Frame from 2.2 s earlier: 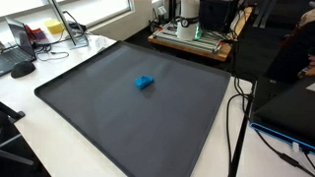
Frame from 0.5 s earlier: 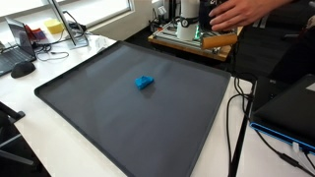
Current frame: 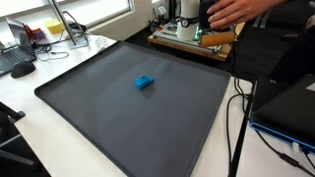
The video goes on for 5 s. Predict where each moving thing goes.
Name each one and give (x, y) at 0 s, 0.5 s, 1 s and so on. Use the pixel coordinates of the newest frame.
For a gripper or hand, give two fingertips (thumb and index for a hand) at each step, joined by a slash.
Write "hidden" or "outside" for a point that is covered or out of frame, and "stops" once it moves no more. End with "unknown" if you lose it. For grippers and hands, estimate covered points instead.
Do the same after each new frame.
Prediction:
wooden roller: (217, 31) (214, 32) (214, 33) (213, 33) (214, 29) (216, 31) (205, 26) (180, 23) (165, 23) (158, 23) (152, 34)
gripper: outside outside outside outside outside outside outside outside outside outside (148, 9)/(159, 10)

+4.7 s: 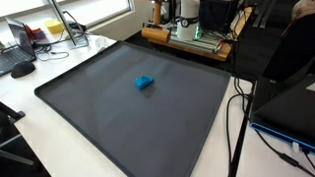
wooden roller: (157, 24) (149, 39) (134, 51) (130, 59) (126, 68) (128, 76) (129, 78) (124, 77) (123, 64) (130, 52) (138, 55)
white VR controller: hidden (312, 3) (302, 14) (292, 27) (282, 40) (270, 43) (259, 35) (256, 19) (267, 3) hidden hidden
human hand: outside outside (298, 7)/(283, 20) (290, 18)/(275, 28) (282, 30)/(267, 37) (273, 33)/(258, 37) (264, 27)/(250, 28) (262, 12)/(249, 11) outside outside outside
gripper: outside (143, 15)/(153, 17) (125, 28)/(134, 30) (113, 33)/(120, 36) (111, 44)/(115, 48) (114, 55)/(117, 59) (115, 57)/(116, 61) (113, 58)/(113, 61) (113, 43)/(114, 44) (120, 27)/(124, 27) (131, 23)/(140, 25)

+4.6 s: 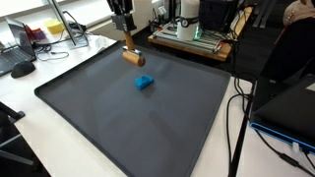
wooden roller: (132, 50) (139, 56) (146, 62) (153, 69) (156, 73) (158, 77) (159, 81) (157, 80) (156, 69) (153, 56) (152, 51)
gripper: (122, 25)/(127, 26) (134, 23)/(144, 26) (147, 32)/(159, 35) (151, 49)/(163, 52) (154, 63)/(165, 64) (158, 70)/(169, 68) (161, 73)/(171, 70) (156, 72)/(168, 68) (147, 50)/(161, 49) (142, 33)/(155, 34) (144, 28)/(154, 30)

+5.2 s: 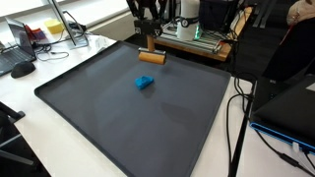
wooden roller: (152, 50) (149, 54) (146, 58) (142, 57) (140, 62) (139, 68) (140, 69) (140, 70) (141, 71) (143, 74) (145, 78)
gripper: (144, 29)/(154, 30) (143, 37)/(153, 37) (137, 40)/(147, 38) (132, 40)/(142, 37) (131, 48)/(140, 46) (131, 54)/(141, 52) (132, 55)/(141, 53) (133, 56)/(142, 53) (134, 57)/(143, 55) (135, 59)/(144, 56) (137, 62)/(147, 59)

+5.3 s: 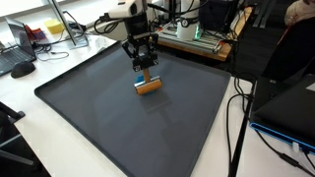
wooden roller: (148, 81) (150, 85) (153, 87) (151, 87) (146, 82) (146, 75) (145, 75) (145, 72) (142, 67) (142, 78) (138, 80)
gripper: (140, 65)/(149, 62) (142, 70)/(151, 66) (144, 71)/(153, 67) (141, 69)/(152, 66) (136, 62)/(147, 60) (135, 55)/(146, 53) (135, 56)/(146, 54) (133, 53)/(144, 52) (128, 48)/(140, 47) (129, 62)/(141, 64) (126, 64)/(137, 69)

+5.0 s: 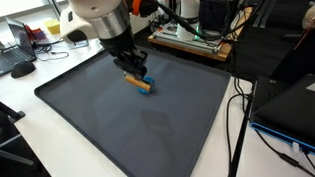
wooden roller: (138, 80) (138, 79) (142, 82) (147, 83) (144, 77) (144, 79) (148, 81) (149, 81) (142, 79) (139, 76) (134, 72)
gripper: (126, 64)/(137, 69) (128, 62)/(138, 69) (137, 67)/(148, 74) (148, 66)/(159, 74) (146, 57)/(157, 65) (147, 60)/(158, 67) (153, 62)/(164, 68) (157, 63)/(167, 70) (141, 57)/(153, 62) (131, 52)/(142, 54) (124, 49)/(133, 50)

